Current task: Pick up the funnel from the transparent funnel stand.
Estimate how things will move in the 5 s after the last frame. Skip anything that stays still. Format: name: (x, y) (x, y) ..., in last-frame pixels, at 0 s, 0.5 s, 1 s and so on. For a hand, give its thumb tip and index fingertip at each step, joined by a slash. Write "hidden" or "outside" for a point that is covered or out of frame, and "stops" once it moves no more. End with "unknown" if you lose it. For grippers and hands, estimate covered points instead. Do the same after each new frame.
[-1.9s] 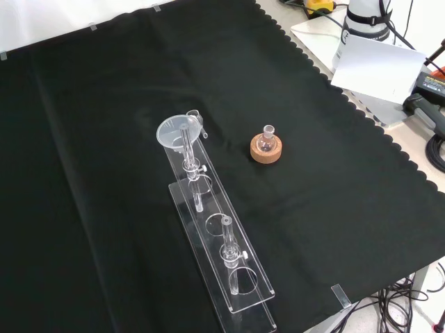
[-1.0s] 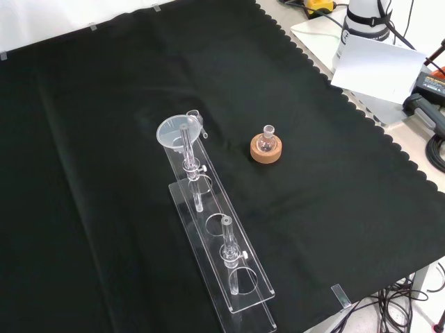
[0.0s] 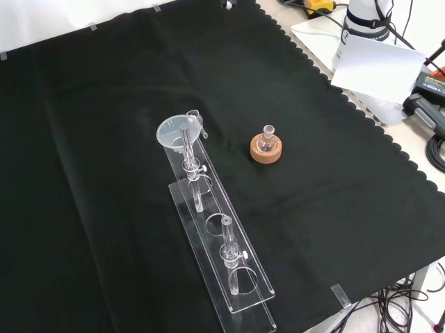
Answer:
white five-fingered robot hand: (227, 8)/(142, 0) (227, 36)/(139, 11) (224, 68)/(136, 50) (220, 101)/(135, 90) (218, 120)/(137, 117) (217, 135)/(138, 135) (216, 138)/(139, 140) (221, 140)/(144, 144) (223, 143)/(144, 148) stops

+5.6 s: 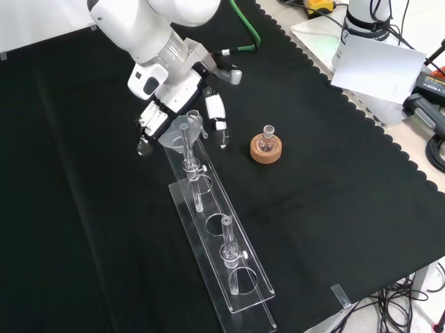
translucent plastic funnel: (179, 136) (182, 135) (185, 135) (186, 134) (187, 130) (186, 124) (184, 114) (181, 99) (182, 93) (181, 84) (180, 71)
white five-fingered robot hand: (222, 146)/(144, 153) (220, 145)/(148, 152) (219, 143)/(153, 152) (216, 134)/(156, 144) (215, 127)/(159, 138) (215, 122)/(159, 131) (213, 115)/(157, 120) (212, 101)/(154, 104) (213, 96)/(154, 98) (212, 88)/(153, 89) (212, 74)/(152, 75)

